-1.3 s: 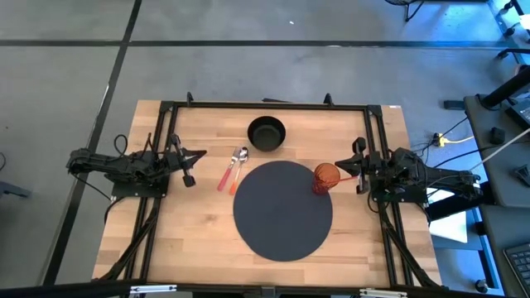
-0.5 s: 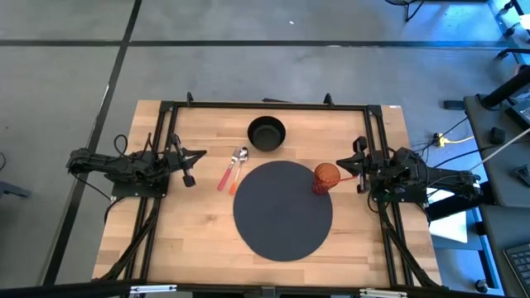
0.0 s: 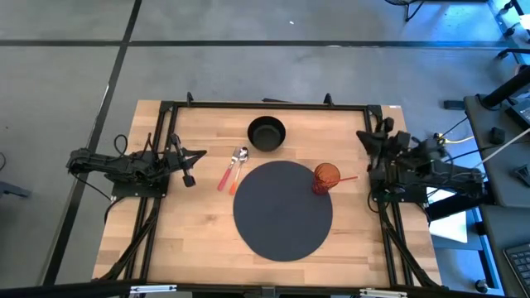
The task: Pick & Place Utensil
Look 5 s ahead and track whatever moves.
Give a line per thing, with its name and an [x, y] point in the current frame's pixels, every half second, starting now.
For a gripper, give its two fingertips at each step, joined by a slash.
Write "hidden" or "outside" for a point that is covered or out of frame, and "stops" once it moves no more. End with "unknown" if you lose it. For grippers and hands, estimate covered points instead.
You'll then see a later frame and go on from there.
black bowl: [267, 133] [267, 133] [267, 133] [267, 133] [267, 133] [267, 133] [267, 133] [266, 133] [266, 131] [263, 125] [263, 115]
robot's right gripper: [355, 133]/[355, 132] [306, 126]/[306, 126] [263, 137]/[264, 130] [263, 143]/[263, 131] [262, 146]/[262, 135] [261, 146]/[262, 135] [262, 148]/[263, 137] [263, 152]/[264, 141] [264, 147]/[264, 143] [261, 139]/[261, 139] [263, 137]/[263, 137]

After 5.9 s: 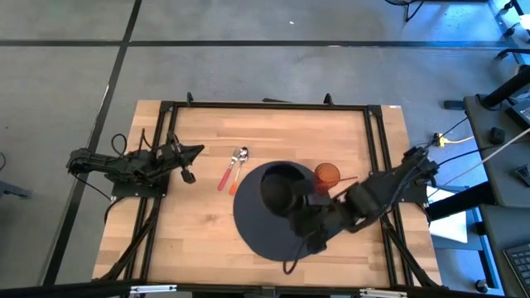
black bowl: [283, 190] [287, 206] stops
robot's right gripper: [289, 211]/[289, 211] [289, 231]/[289, 230] [287, 230]/[287, 230] [288, 232]/[287, 230] [281, 239]/[279, 230] [299, 239]/[297, 232] [335, 176]/[335, 176] [348, 161]/[348, 161] [345, 155]/[345, 155] [339, 154]/[339, 154] [334, 165]/[334, 165]

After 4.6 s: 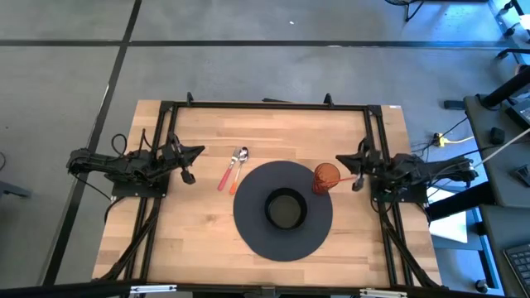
pink-handled fork: [229, 170] [229, 170] [229, 170] [229, 170] [229, 170] [229, 170] [227, 169] [226, 168] [223, 164] [229, 154] [247, 176]
robot's left gripper: [205, 147]/[205, 147] [206, 150]/[206, 150] [213, 150]/[213, 151] [227, 160]/[228, 160] [226, 160]/[231, 166] [225, 166]/[230, 173] [225, 167]/[229, 173] [224, 167]/[226, 170] [223, 159]/[223, 161] [229, 155]/[230, 157] [253, 169]/[252, 171]

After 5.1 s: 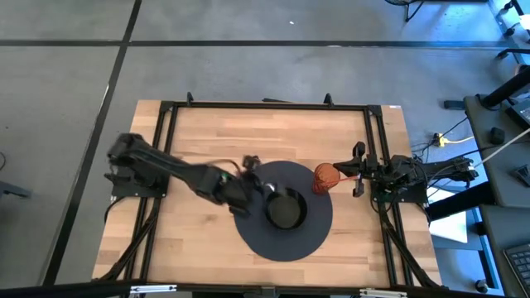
pink-handled fork: [252, 181] [277, 198] [279, 195] [279, 197] [278, 200] stops
robot's left gripper: [260, 179]/[260, 181] [278, 195]/[276, 196] [280, 191]/[279, 192] [280, 196]/[278, 197] [280, 199]/[277, 200] [281, 199]/[278, 201] [283, 195]/[278, 197] [252, 170]/[251, 174] [245, 159]/[245, 159] [241, 159]/[241, 159] [218, 153]/[218, 154]

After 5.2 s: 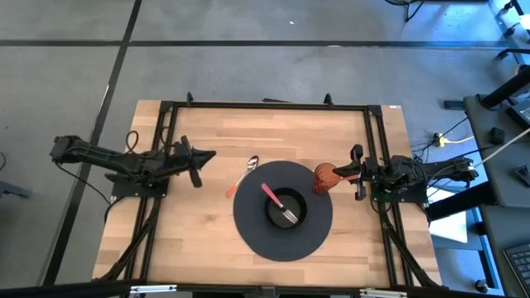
orange-handled spoon: [242, 176] [242, 176] [242, 176] [242, 176] [242, 176] [242, 176] [239, 171] [236, 164] stops
robot's left gripper: [216, 153]/[216, 153] [219, 159]/[219, 160] [229, 169]/[229, 169] [248, 178]/[248, 178] [247, 174]/[247, 174] [242, 167]/[242, 167] [249, 169]/[249, 169] [243, 157]/[243, 158] [241, 163]/[242, 169] stops

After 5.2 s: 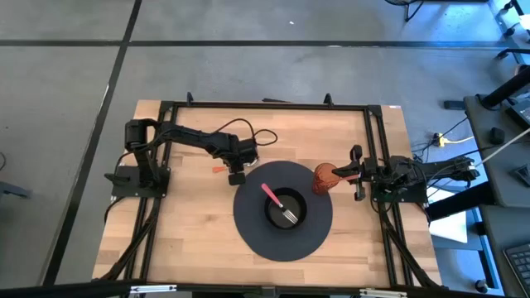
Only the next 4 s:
orange-handled spoon: [236, 164] [235, 156] [243, 154] [268, 167] [287, 179] [288, 184] [288, 186] [289, 188] [291, 189]
robot's left gripper: [239, 162]/[240, 166] [237, 155]/[237, 155] [242, 153]/[242, 153] [275, 171]/[275, 171] [289, 179]/[289, 179] [289, 187]/[289, 187] [290, 190]/[289, 190] [289, 194]/[289, 194] [292, 195]/[292, 194]

